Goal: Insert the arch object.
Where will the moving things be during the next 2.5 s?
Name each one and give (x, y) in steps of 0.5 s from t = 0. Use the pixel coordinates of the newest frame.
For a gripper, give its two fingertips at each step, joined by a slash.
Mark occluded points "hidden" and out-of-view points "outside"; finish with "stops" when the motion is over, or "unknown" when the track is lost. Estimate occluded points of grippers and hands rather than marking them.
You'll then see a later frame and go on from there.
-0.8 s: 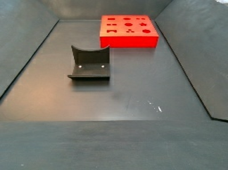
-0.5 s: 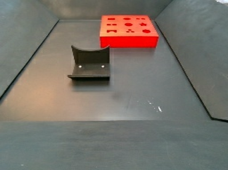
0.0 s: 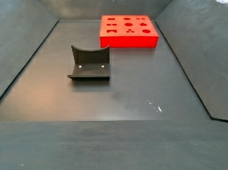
blue arch peg: hidden (114, 1) (113, 12) (113, 16) (112, 18) (111, 21)
robot gripper: outside outside (107, 8)/(120, 8) (106, 12)/(119, 12) (106, 14)/(118, 14) (105, 18)/(117, 18)

